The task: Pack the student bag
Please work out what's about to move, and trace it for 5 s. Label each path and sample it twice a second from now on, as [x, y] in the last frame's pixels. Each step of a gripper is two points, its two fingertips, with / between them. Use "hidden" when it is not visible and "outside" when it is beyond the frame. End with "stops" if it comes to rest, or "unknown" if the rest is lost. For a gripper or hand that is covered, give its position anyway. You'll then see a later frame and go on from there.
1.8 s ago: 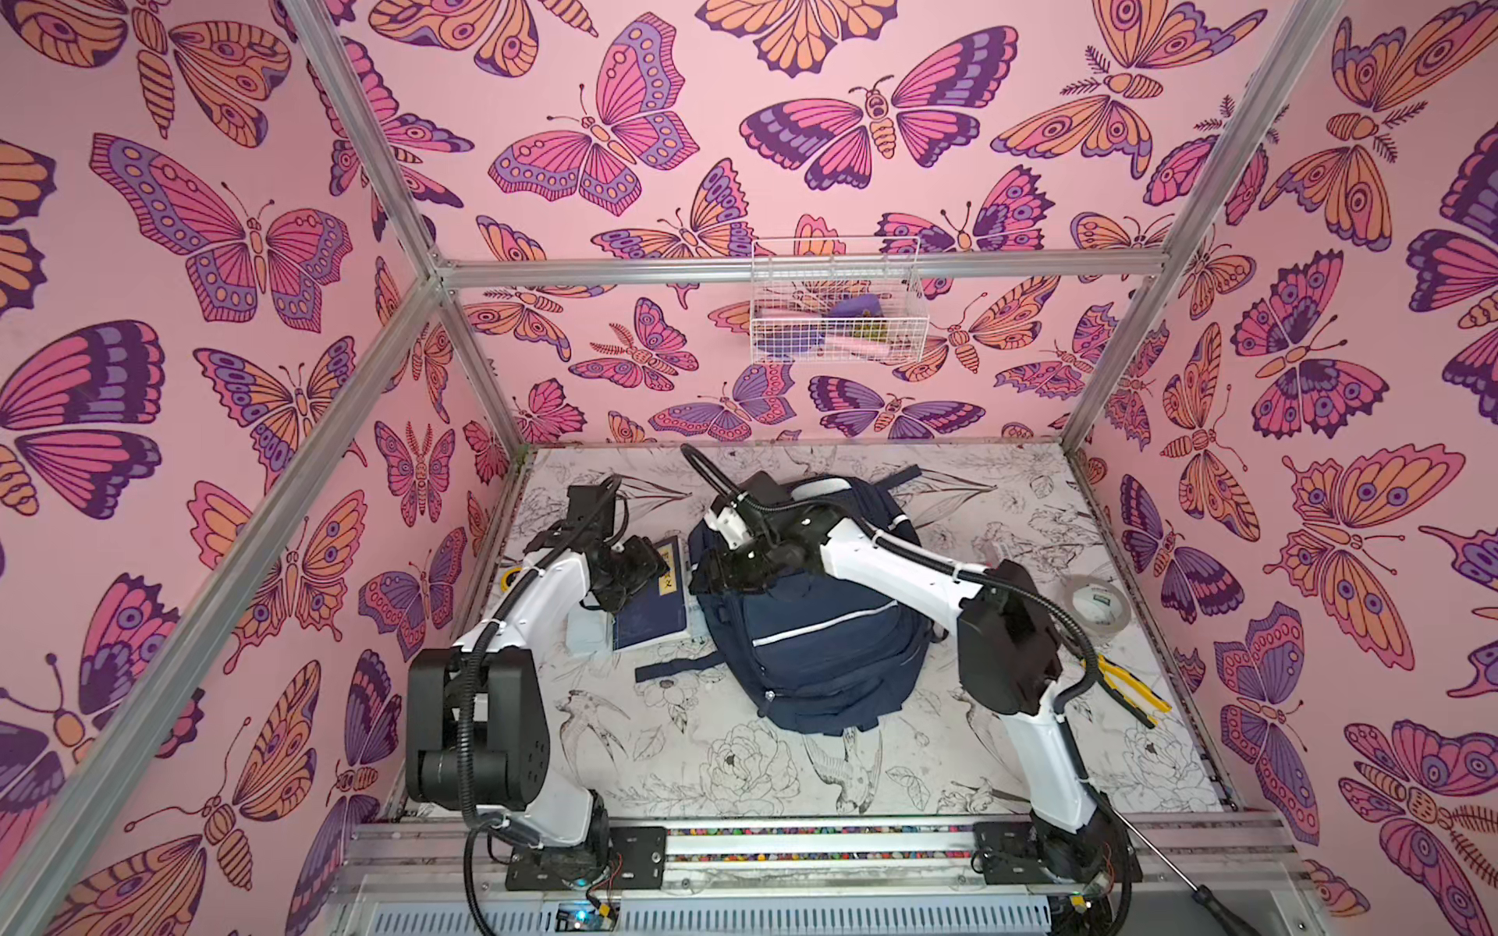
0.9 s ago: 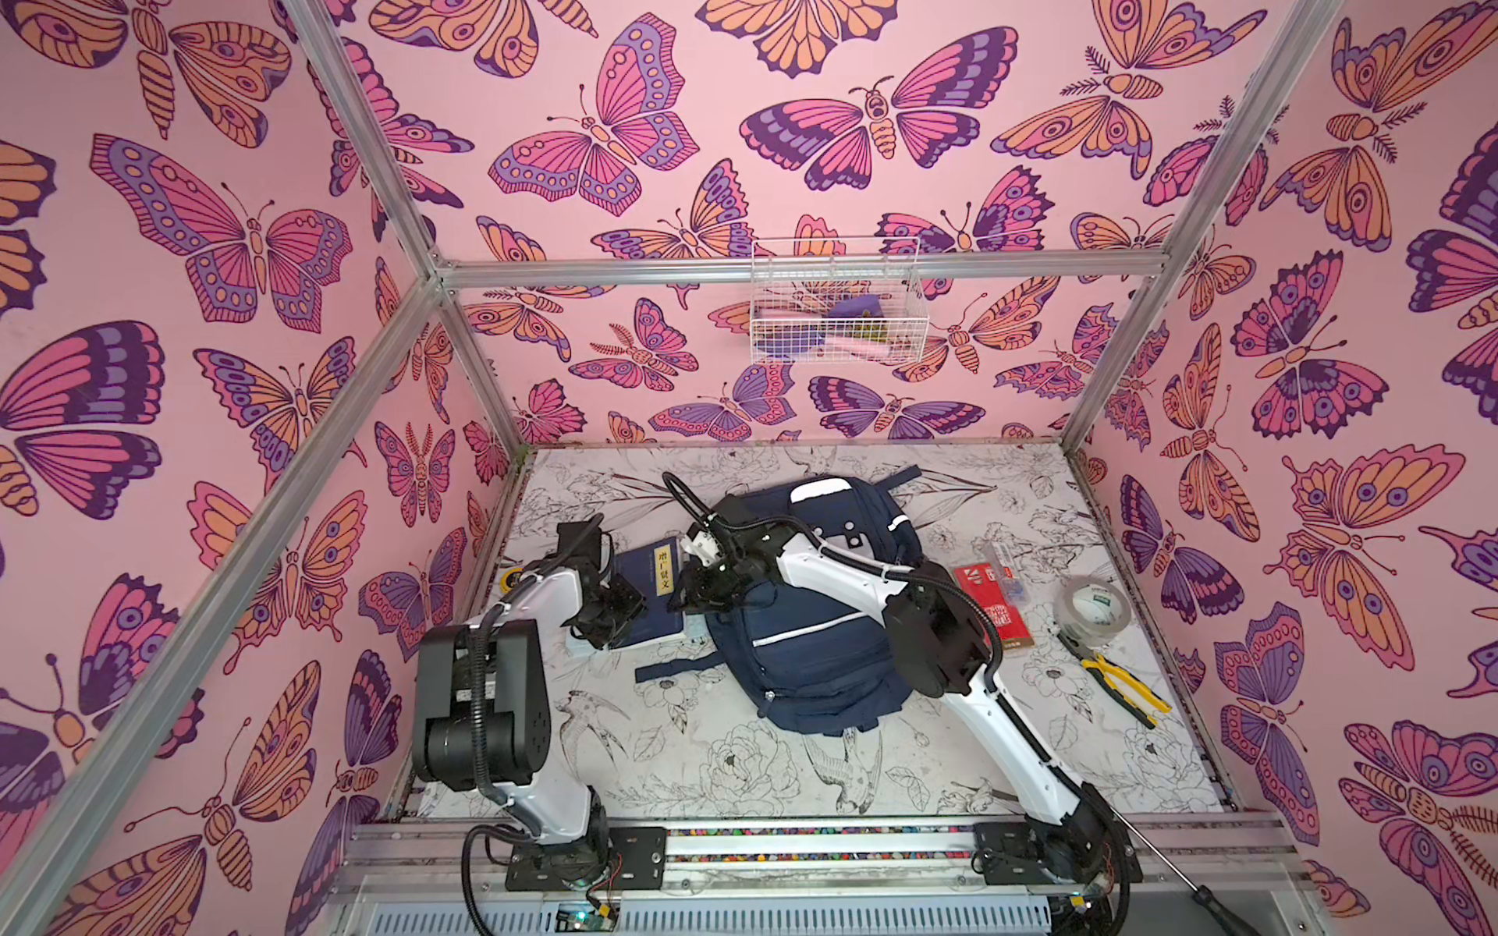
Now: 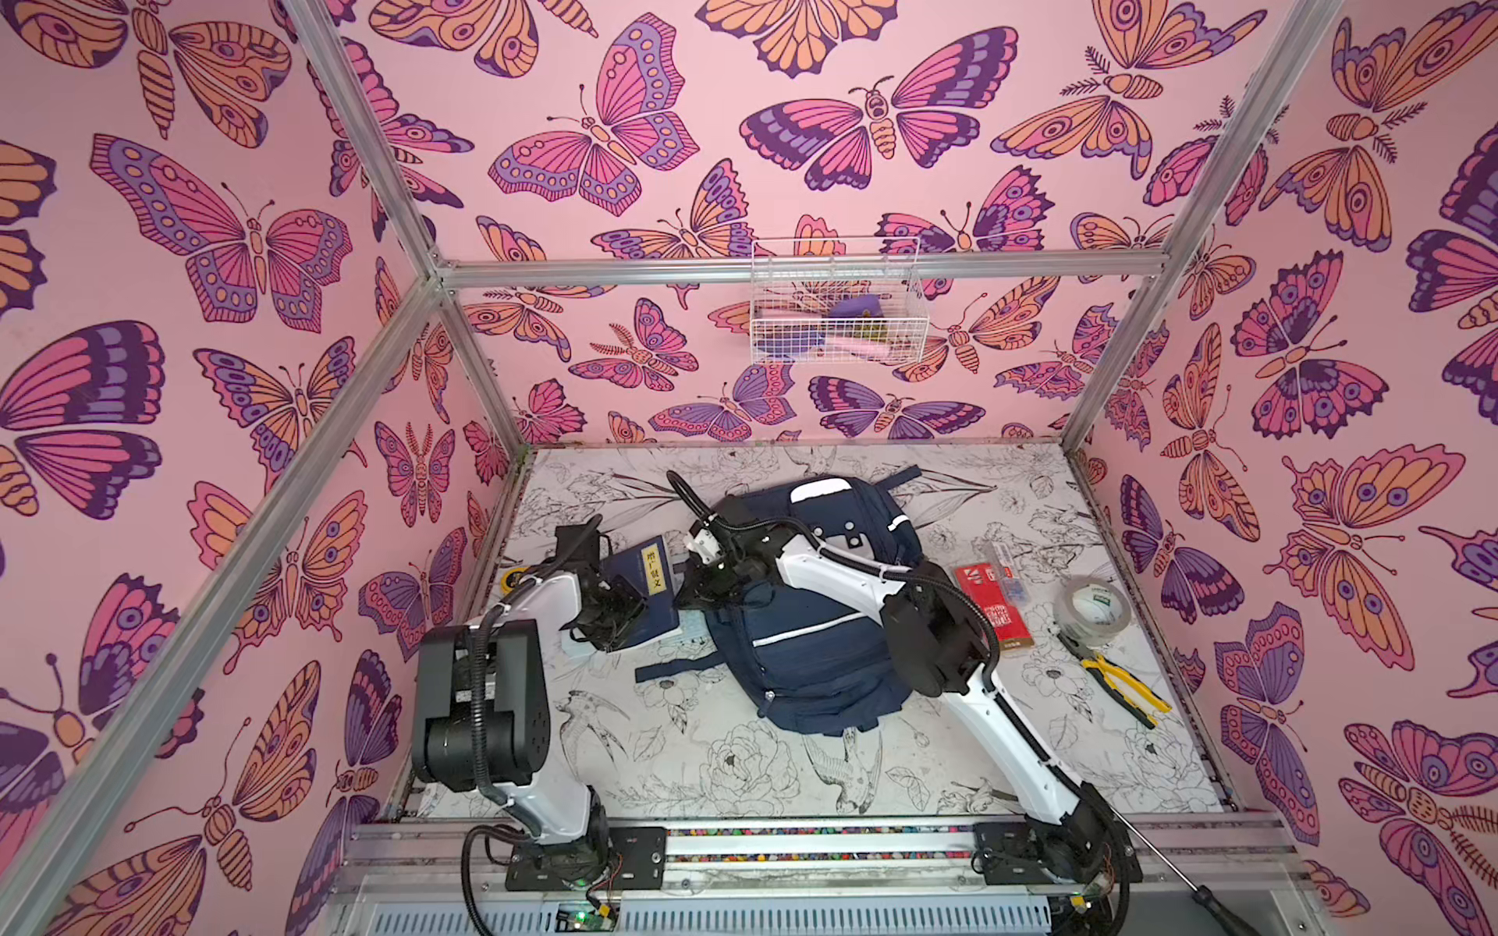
blue book with yellow label: [639, 594] [639, 594] [650, 603] [661, 611] [669, 618] stops
robot's left gripper: [636, 631]/[649, 615] [630, 586]/[641, 574] [652, 612]/[661, 603] [664, 627]/[673, 619] [667, 630]/[681, 617] [652, 613]/[657, 606] [654, 627]/[654, 627] stops
robot's right gripper: [673, 606]/[676, 607] [680, 592]/[696, 592] [675, 569]/[698, 569] [675, 576]/[698, 576] [687, 598]/[714, 595] [707, 650]/[740, 652] [692, 646]/[725, 654] [680, 656]/[713, 657] [675, 662]/[709, 671] [678, 644]/[706, 654] [679, 642]/[700, 650]

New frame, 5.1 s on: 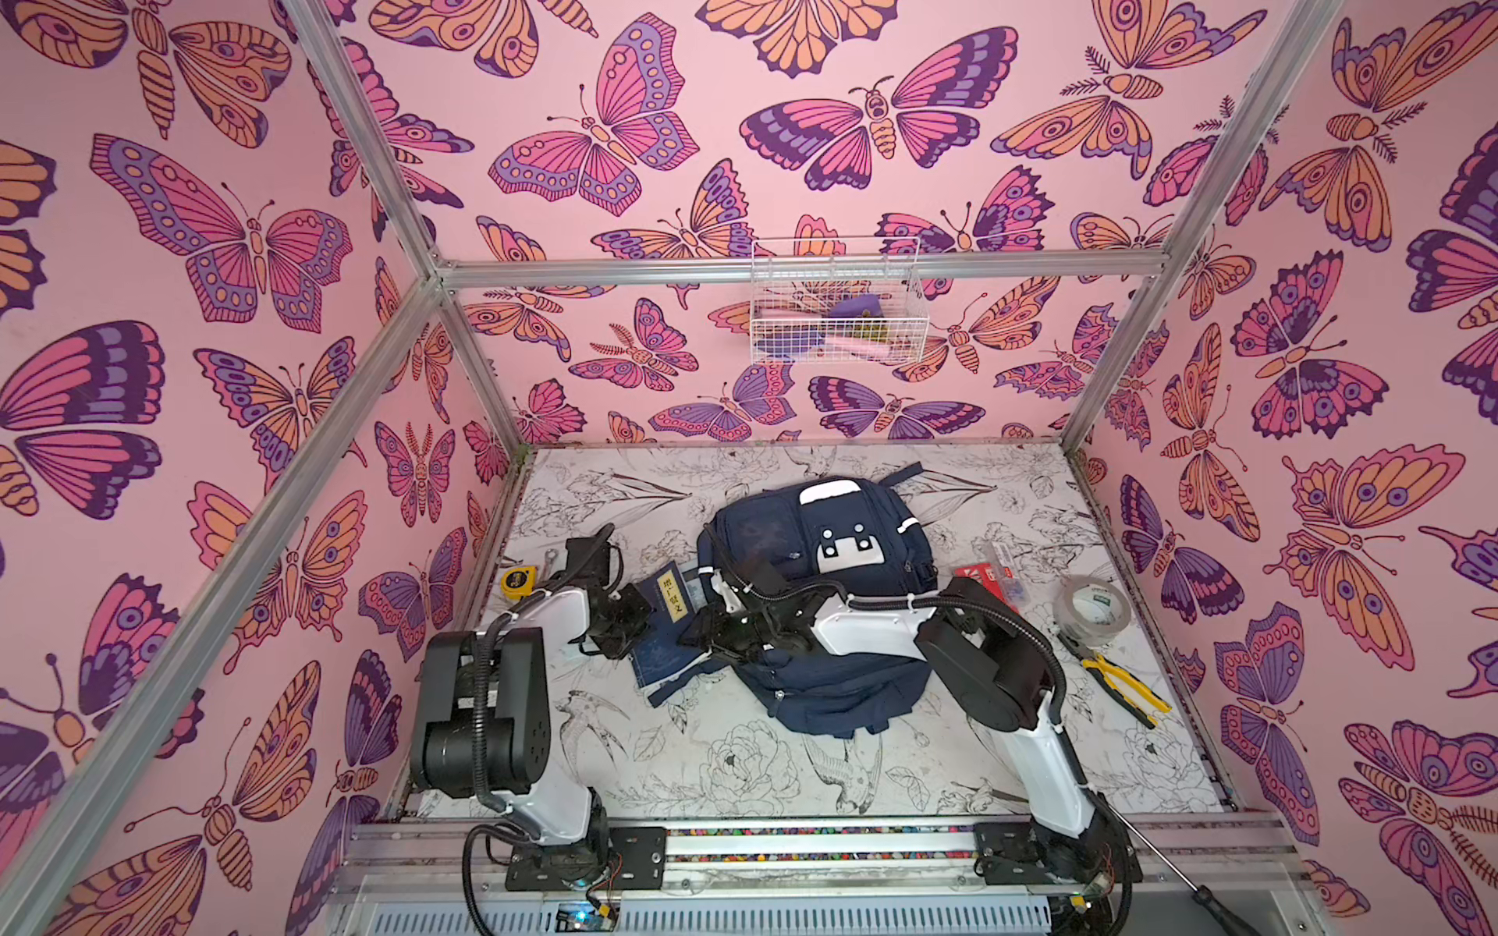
blue book with yellow label: [667, 622] [665, 622] [676, 595] [703, 531] [725, 519] [743, 543] [769, 549] [787, 528] [792, 526] [805, 541] [814, 550]
robot's left gripper: [654, 630]/[654, 630] [653, 630]/[654, 630] [634, 594]/[661, 562] [671, 505]/[682, 488] [696, 476]/[704, 477] [707, 490]/[716, 484] [730, 506]/[731, 496] [768, 545]/[762, 528] [771, 543]/[771, 542] [785, 560]/[784, 559] [789, 566]/[789, 564]
robot's right gripper: [679, 642]/[700, 650] [687, 642]/[690, 643] [685, 613]/[688, 614] [745, 551]/[748, 551] [757, 559]/[760, 559] [797, 544]/[814, 553] [806, 570]/[808, 572] [833, 538]/[835, 540] [830, 545]/[838, 554] [835, 546]/[852, 567] [842, 554]/[842, 555]

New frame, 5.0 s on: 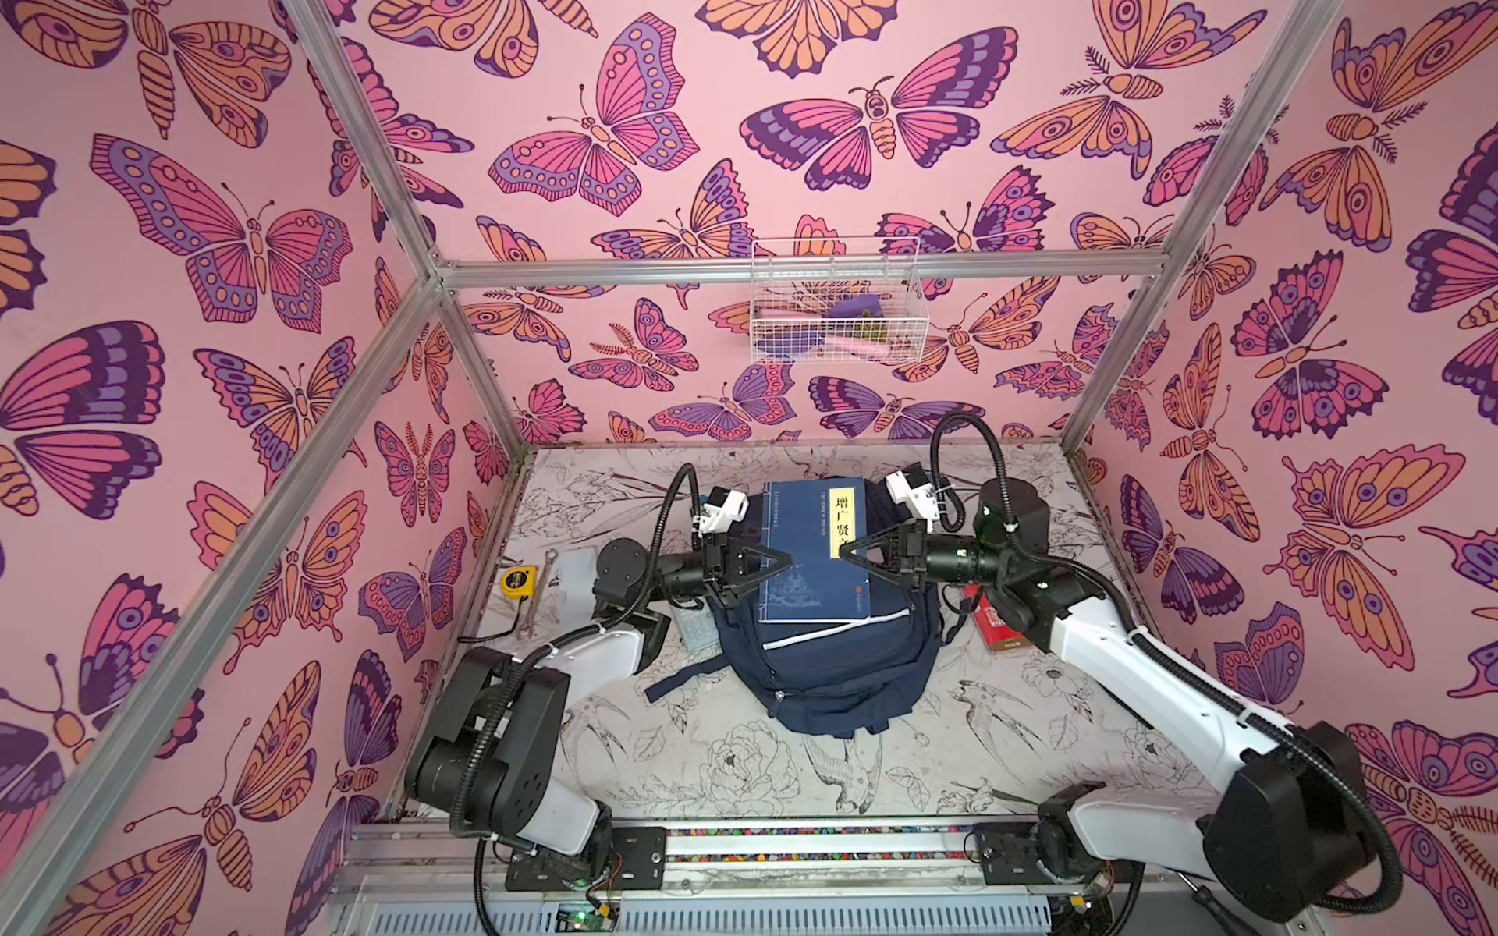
blue book with yellow label: [814, 550] [958, 598] [1028, 647] [1037, 667] [1020, 656] [971, 658] [907, 655] hidden hidden hidden hidden
robot's left gripper: [790, 566]/[789, 564] [819, 568]/[852, 563] [856, 660]/[888, 689] [871, 665]/[895, 697] [875, 673]/[875, 673] [859, 599]/[859, 599] [861, 603]/[862, 603] [865, 605]/[865, 605] [867, 611]/[867, 611] [856, 608]/[856, 608] [819, 605]/[853, 610]
robot's right gripper: [842, 554]/[842, 555] [957, 583]/[960, 585] [1040, 670]/[1045, 673] [1045, 671]/[1050, 675] [1034, 663]/[1039, 666] [984, 656]/[987, 658] [931, 668]/[933, 671] [876, 625]/[878, 628] [850, 596]/[852, 598] [858, 602]/[879, 623] [919, 663]/[947, 673]

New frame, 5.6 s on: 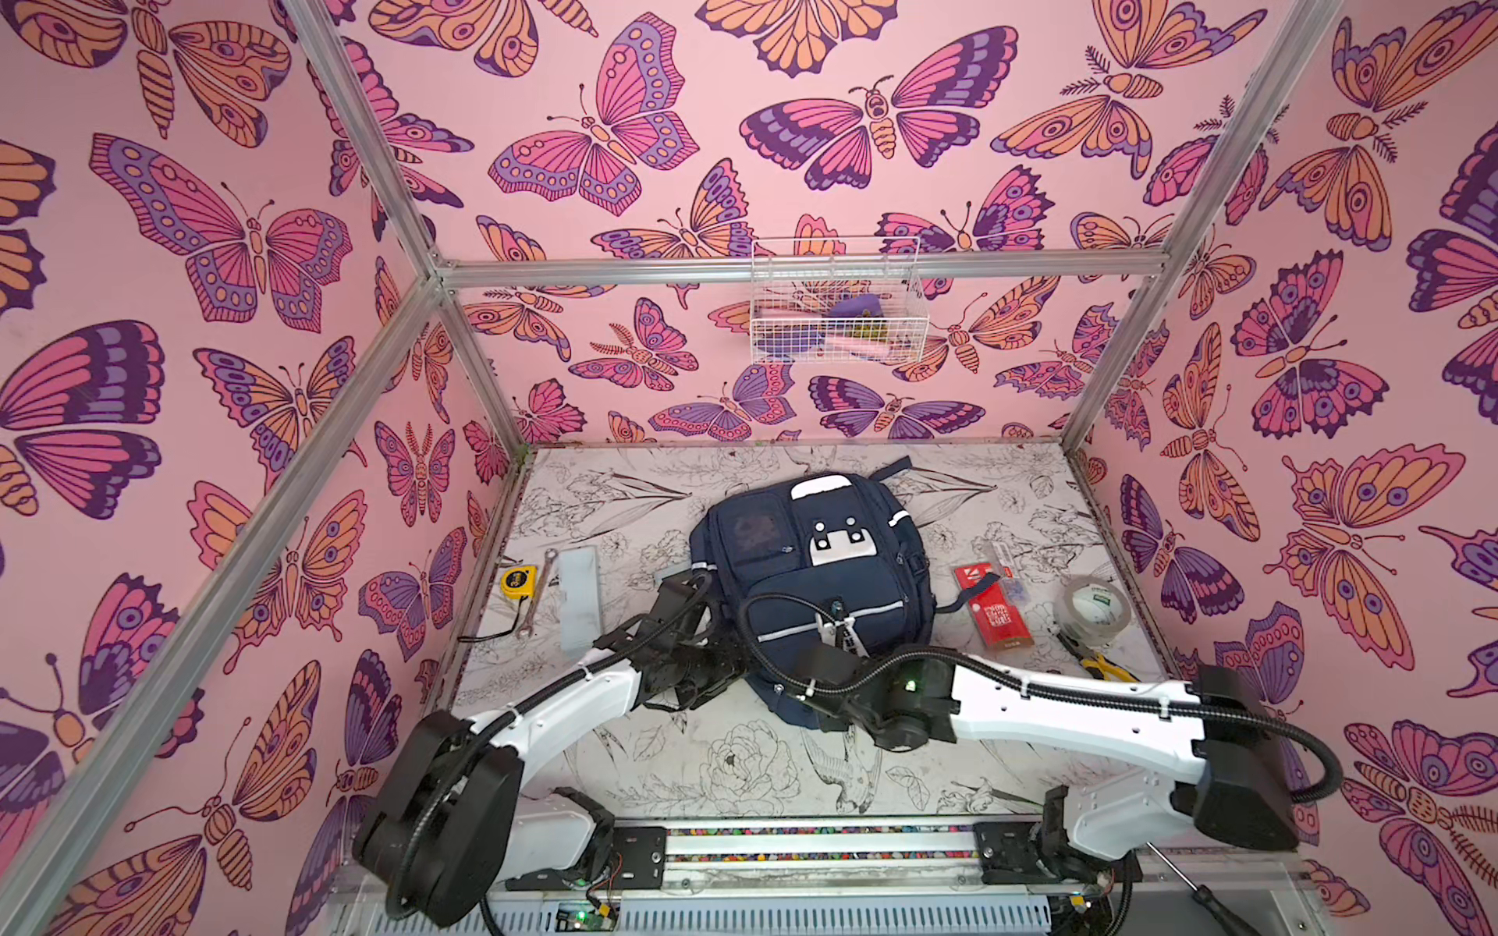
robot's left gripper: [726, 685]/[758, 664] [765, 664]/[767, 662] [779, 645]/[780, 644] [786, 635]/[786, 634] [787, 632]/[787, 631] [786, 629]/[787, 628] [788, 634]/[789, 633] [780, 642]/[781, 641] [754, 627]/[755, 626] [720, 621]/[739, 604] [748, 662]/[779, 641]
robot's right gripper: [819, 687]/[853, 678] [807, 693]/[846, 677] [801, 690]/[820, 685] [797, 679]/[818, 678] [799, 672]/[816, 674] [799, 670]/[807, 670] [812, 672]/[815, 672] [875, 684]/[878, 683] [924, 671]/[928, 671] [903, 681]/[906, 681] [855, 694]/[858, 693]

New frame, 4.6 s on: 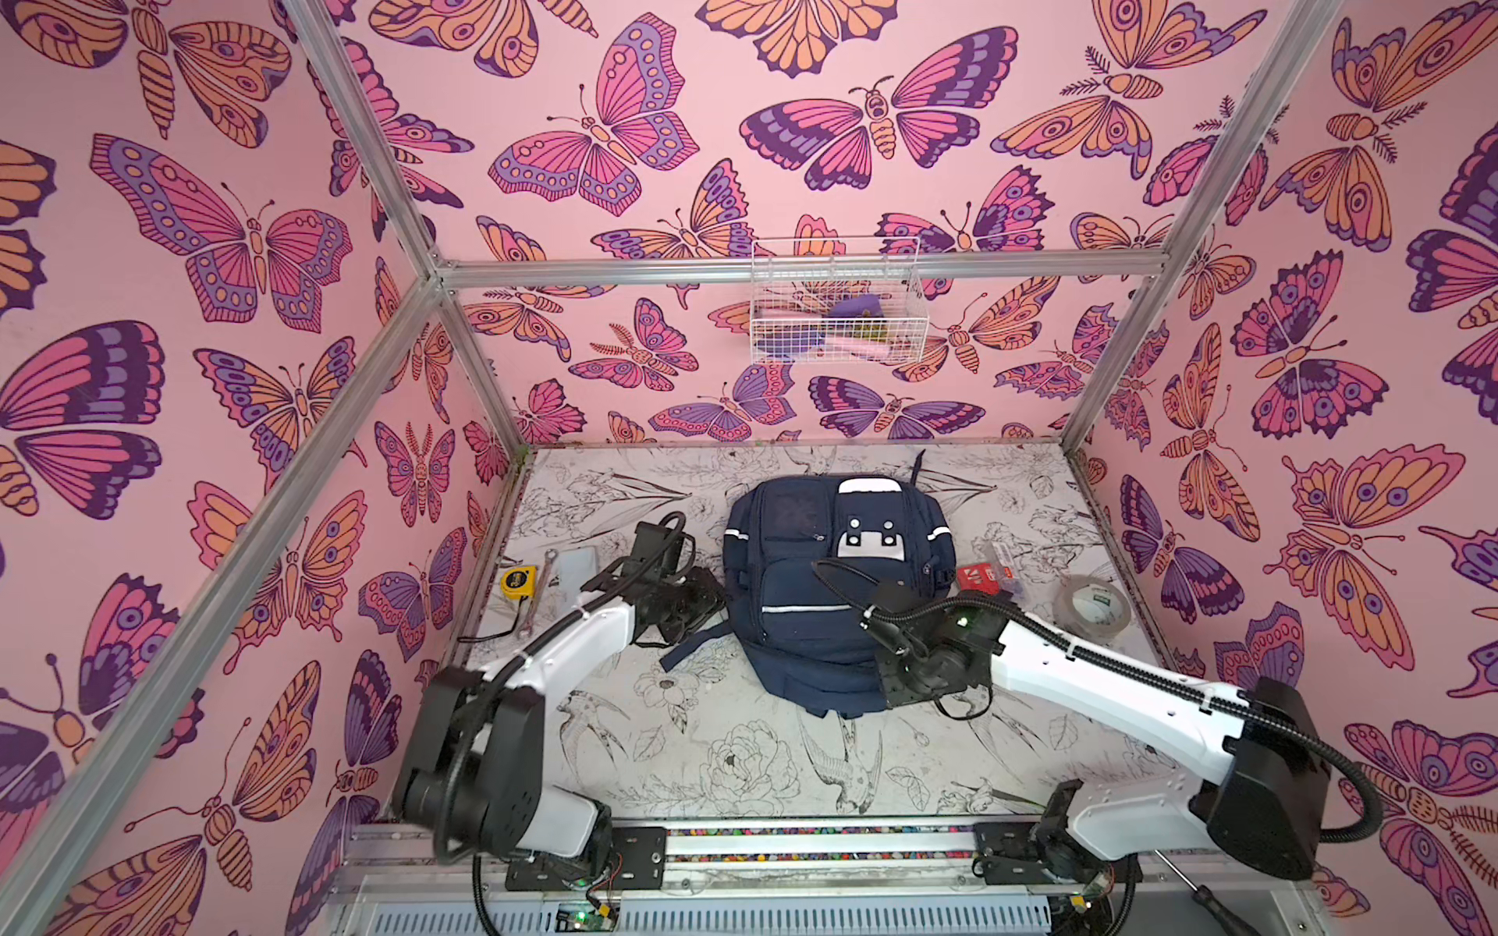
robot's left gripper: [707, 618]/[731, 598] [757, 665]/[786, 642] [775, 667]/[788, 656] [780, 674]/[807, 646] [799, 675]/[802, 672] [800, 662]/[800, 662] [792, 660]/[793, 659] [781, 667]/[808, 646] [775, 616]/[817, 606] [769, 636]/[814, 622] [766, 637]/[806, 610]
robot's right gripper: [900, 686]/[903, 685] [852, 695]/[854, 694] [854, 697]/[857, 696] [850, 691]/[853, 691] [844, 687]/[847, 686] [888, 674]/[891, 673] [922, 651]/[925, 651] [915, 646]/[949, 641] [881, 618]/[911, 624] [857, 627]/[879, 639] [856, 622]/[879, 638]

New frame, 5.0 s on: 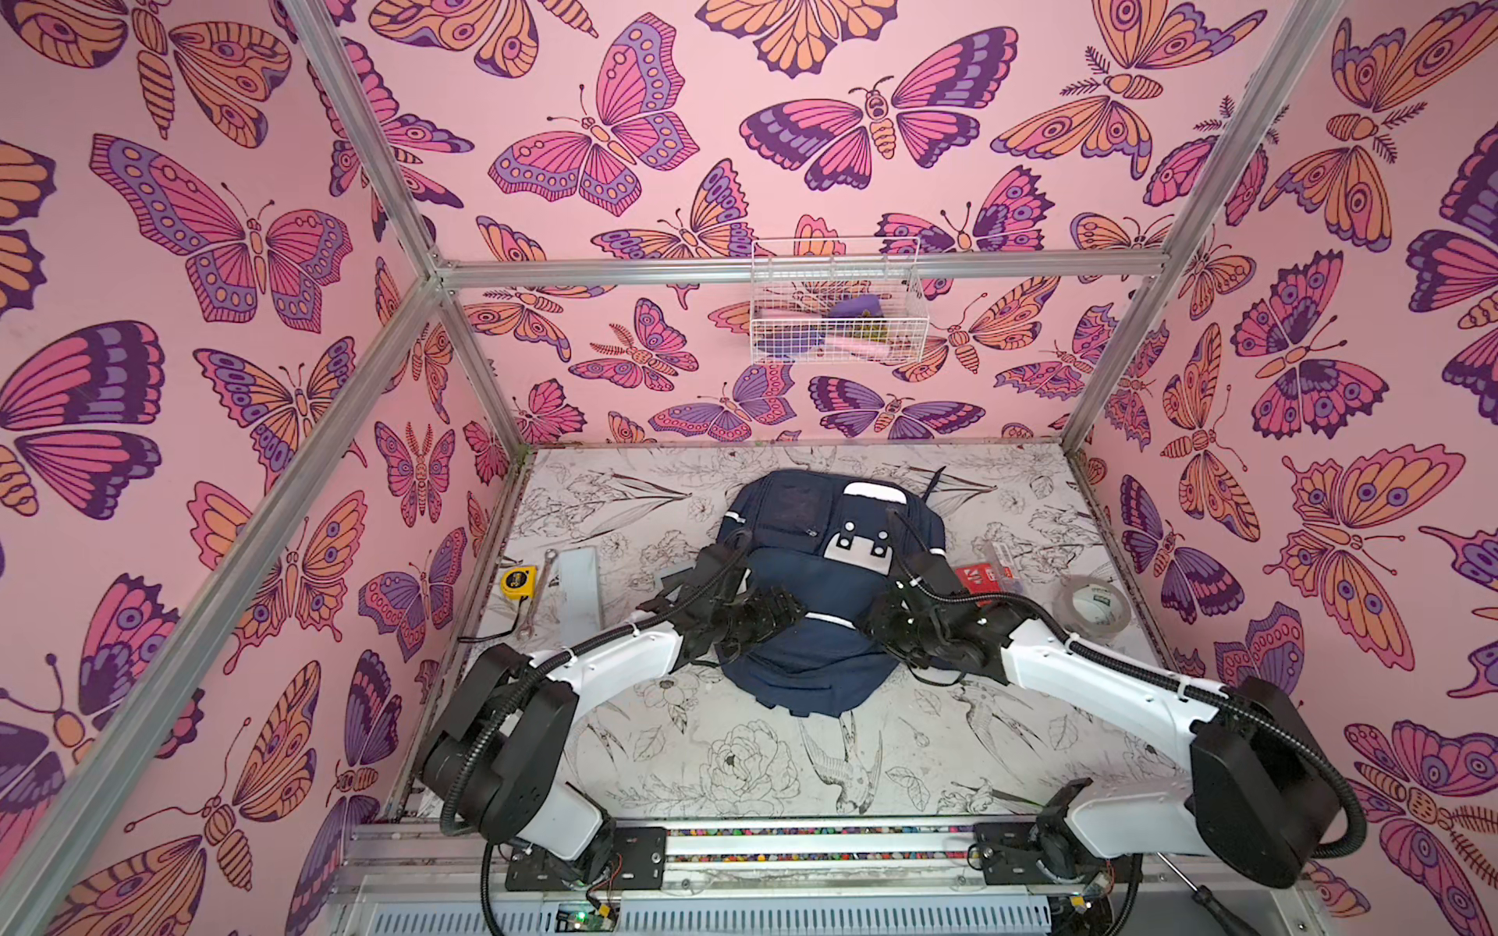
robot's left gripper: [766, 637]/[806, 610] [758, 648]/[798, 616] [775, 637]/[798, 611] [786, 612]/[787, 612] stops
robot's right gripper: [856, 622]/[879, 638] [853, 631]/[874, 646] [850, 631]/[853, 633] [847, 587]/[878, 599] [898, 591]/[918, 597] [899, 567]/[926, 577] [899, 582]/[916, 589] [902, 587]/[911, 590] [903, 598]/[923, 597] [900, 608]/[916, 604] [903, 613]/[911, 611]

